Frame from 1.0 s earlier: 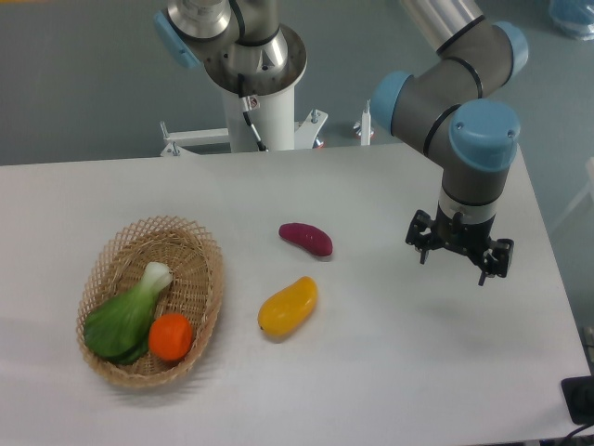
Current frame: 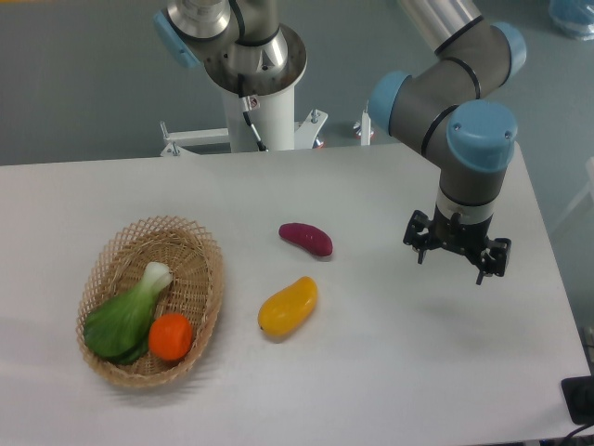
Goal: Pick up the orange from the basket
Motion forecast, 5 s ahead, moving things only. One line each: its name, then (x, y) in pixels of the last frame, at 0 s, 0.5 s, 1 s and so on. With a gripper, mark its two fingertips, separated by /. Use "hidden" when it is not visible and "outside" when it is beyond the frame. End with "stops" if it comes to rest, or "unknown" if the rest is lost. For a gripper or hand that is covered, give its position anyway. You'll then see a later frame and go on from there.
orange: (171, 336) (171, 336) (171, 336) (171, 336) (171, 336) (171, 336) (170, 337) (167, 338) (189, 334) (239, 321) (290, 309)
gripper: (479, 279)/(425, 260) (463, 285)/(408, 270) (431, 297)/(375, 286) (346, 324)/(290, 316) (254, 348)/(198, 336) (208, 340)/(156, 324) (195, 338)/(146, 321) (185, 340)/(152, 328) (174, 338)/(158, 332) (215, 328)/(197, 322) (295, 308)/(277, 303)

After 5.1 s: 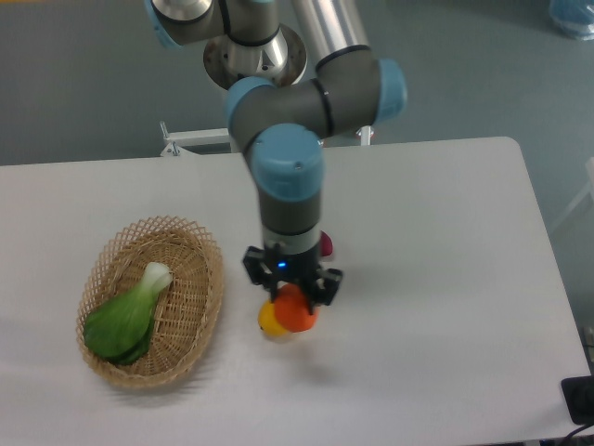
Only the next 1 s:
orange: (295, 308) (340, 299) (384, 291)
gripper: (303, 307)/(286, 302) (372, 295)/(353, 289) (406, 293)/(387, 285)

